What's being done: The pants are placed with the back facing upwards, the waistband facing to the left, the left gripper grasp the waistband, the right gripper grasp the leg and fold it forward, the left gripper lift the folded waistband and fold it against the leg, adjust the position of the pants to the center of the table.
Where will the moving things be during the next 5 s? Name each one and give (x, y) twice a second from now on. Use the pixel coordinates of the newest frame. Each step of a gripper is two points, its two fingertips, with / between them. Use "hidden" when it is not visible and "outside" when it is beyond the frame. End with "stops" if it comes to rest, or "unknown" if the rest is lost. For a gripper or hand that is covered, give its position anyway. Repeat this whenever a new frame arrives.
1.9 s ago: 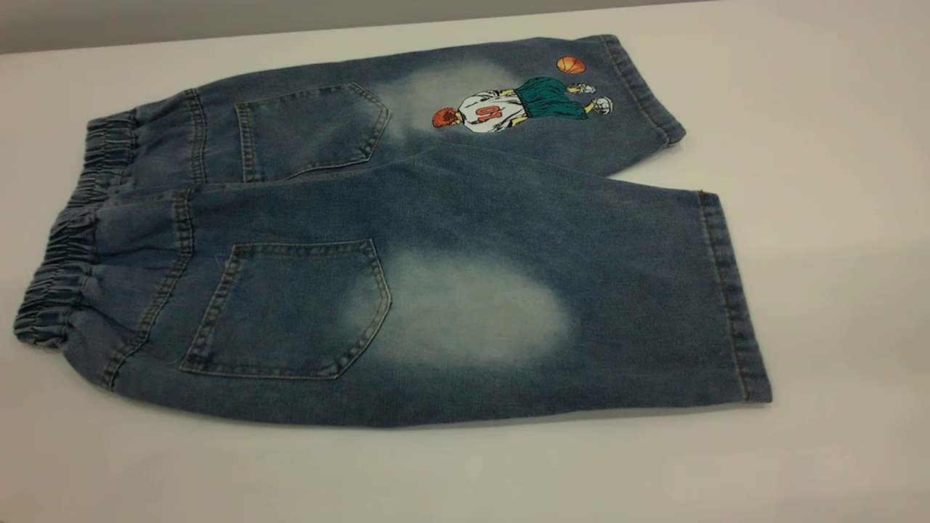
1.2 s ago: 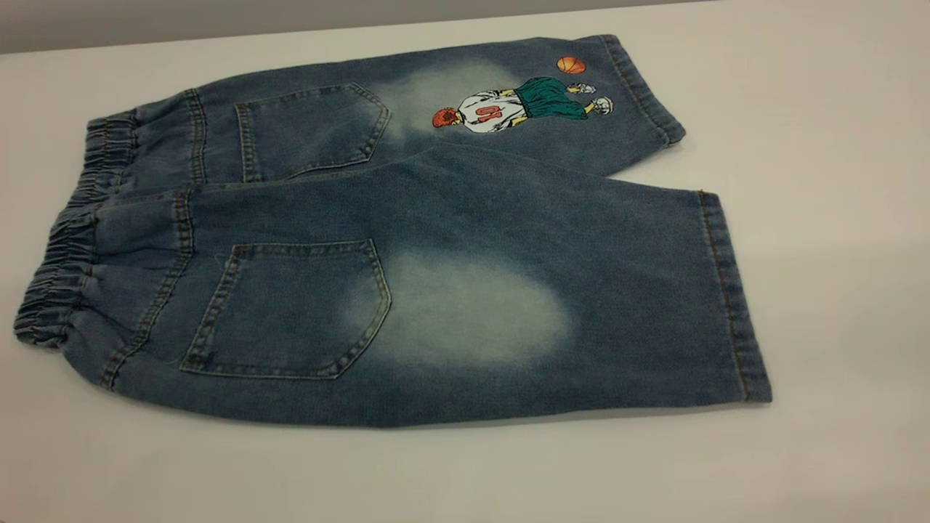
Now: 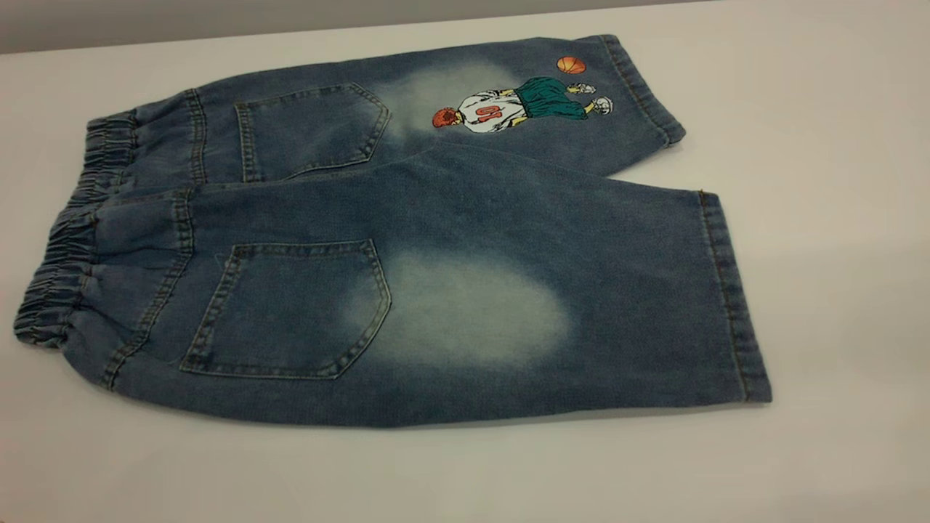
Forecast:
blue denim pants: (400, 244) (400, 244) (400, 244) (400, 244) (400, 244) (400, 244) (399, 244) (397, 245) (420, 243) (445, 239) (443, 238)
left gripper: outside outside outside (27, 196)/(0, 208) (34, 244)/(0, 264) (65, 288)/(0, 304) (82, 314)/(11, 331) (80, 316)/(31, 330) (115, 325)/(79, 327) (148, 331)/(112, 328) (139, 296)/(106, 294)
right gripper: outside outside outside (891, 52)/(925, 94) (817, 113)/(910, 149) (805, 111)/(896, 148) (799, 110)/(888, 147) (795, 152)/(883, 190) (777, 246)/(865, 287) (761, 305)/(846, 344) (758, 332)/(840, 366)

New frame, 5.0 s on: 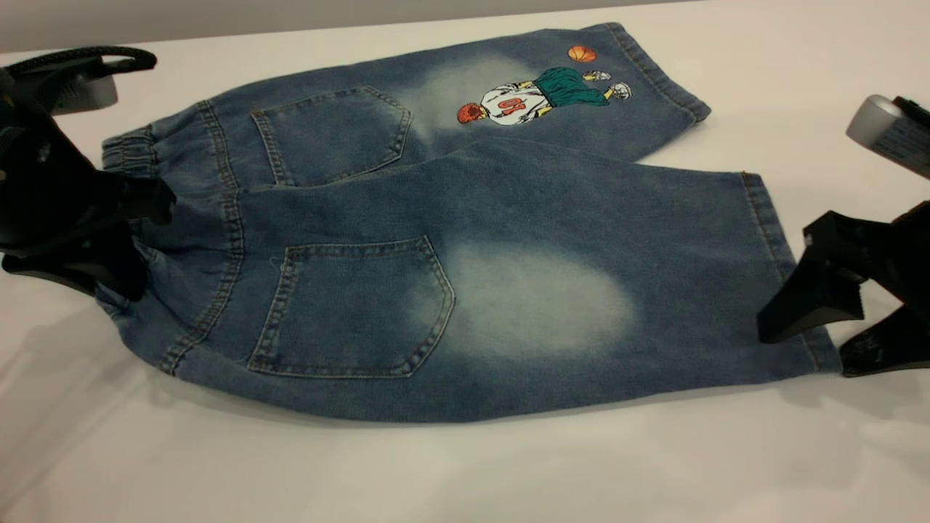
blue denim pants: (443, 238) (438, 237) (434, 237) (434, 240) (423, 258) (408, 271) (413, 205) (369, 183) (336, 162) (332, 179) (337, 205)
left gripper: (139, 296)/(106, 295) (139, 288)/(105, 287) (135, 295)/(102, 293) (107, 293)/(73, 293) (65, 321)/(32, 320) (46, 316)/(22, 312) (74, 200)/(54, 204) (81, 133)/(63, 140) (72, 111)/(55, 123) (58, 159)/(40, 175) (56, 216)/(38, 231)
right gripper: (761, 331)/(844, 366) (725, 335)/(795, 370) (744, 340)/(763, 353) (780, 347)/(801, 362) (816, 341)/(838, 357) (846, 215)/(864, 236) (815, 41)/(833, 56) outside outside outside (550, 74)/(566, 87)

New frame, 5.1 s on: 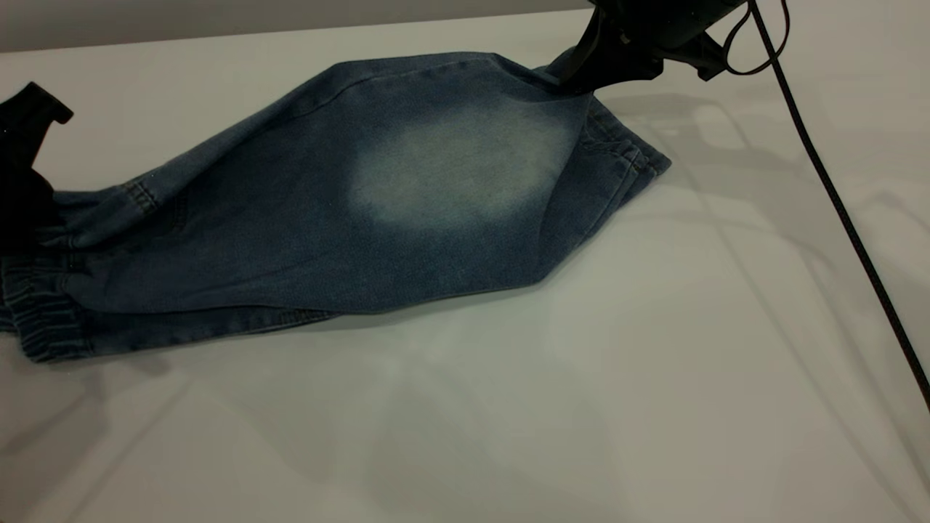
blue denim pants: (337, 209) (338, 210) (330, 212) (328, 212) (328, 212) (328, 212) (328, 212) (331, 212) (343, 206) (351, 192) (328, 170)
left gripper: (58, 225)/(41, 240) (76, 221)/(53, 232) (50, 254)/(13, 250) outside (16, 257)/(0, 279) (31, 266)/(6, 284) (44, 251)/(15, 273) (76, 260)/(41, 271) (86, 258)/(56, 265) (78, 206)/(56, 213) (41, 113)/(22, 119)
right gripper: (552, 77)/(568, 90) (540, 66)/(566, 83) (524, 26)/(585, 54) (512, 23)/(579, 56) (509, 28)/(575, 60) (507, 28)/(574, 60) (507, 29)/(573, 61) (506, 31)/(570, 63) (478, 57)/(543, 89) (416, 97)/(488, 113) (336, 157)/(409, 159)

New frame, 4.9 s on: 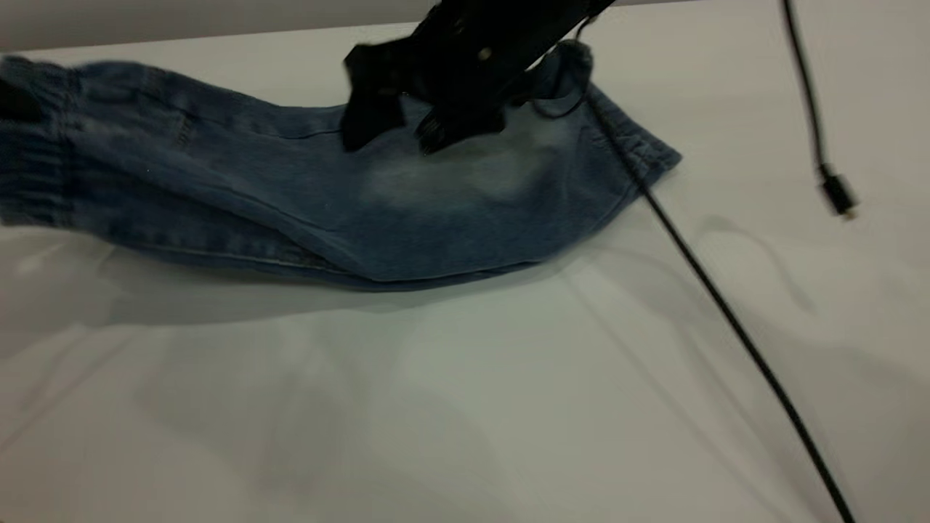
blue denim pants: (331, 171) (313, 162) (308, 166) (309, 168) (332, 156) (326, 162) (349, 175) (390, 190) (406, 196) stops
left gripper: (41, 113)/(22, 119) outside outside outside outside outside outside (440, 17)/(424, 28) (454, 36)/(437, 43) outside outside
right gripper: (350, 145)/(426, 147) (262, 218)/(322, 222) (280, 186)/(352, 179) (395, 196)/(465, 173) (383, 216)/(452, 200) (379, 141)/(455, 143) outside outside outside outside outside

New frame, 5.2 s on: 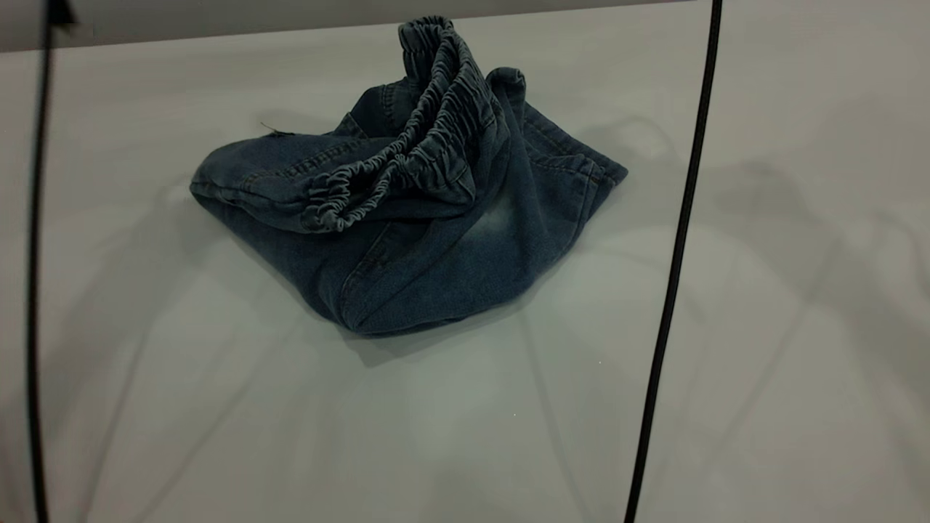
right gripper: outside (451, 162)/(527, 152) (284, 261)/(382, 244) (240, 162)/(333, 142) (220, 116)/(313, 94) (228, 135)/(309, 115) (262, 142)/(318, 128) (296, 148)/(327, 140) (334, 145)/(357, 141) (368, 206)/(389, 197) (398, 206)/(427, 202)

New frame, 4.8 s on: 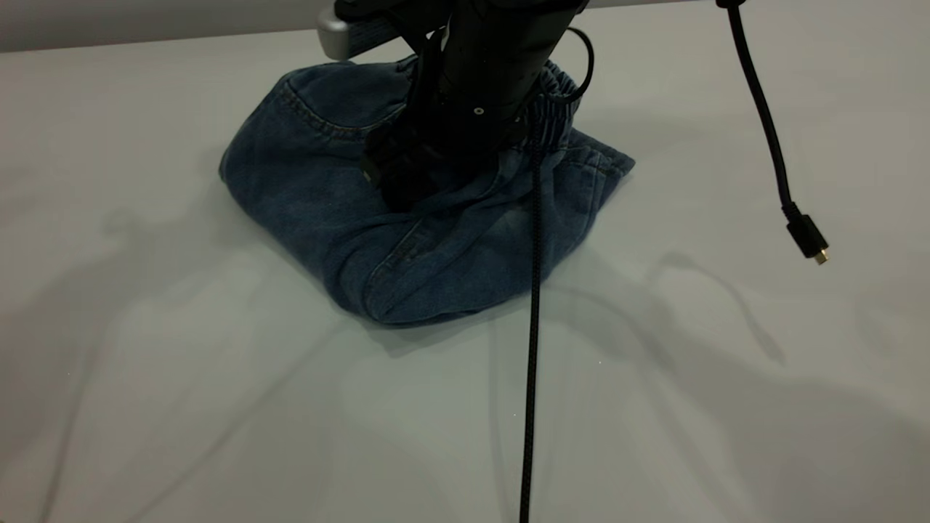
blue denim pants: (418, 183) (444, 197) (470, 210) (484, 216) stops
right gripper: (394, 206)/(416, 198) (407, 207)/(452, 212) (420, 207)/(489, 226) (426, 177)/(509, 199) (423, 113)/(507, 125) outside outside outside outside outside outside

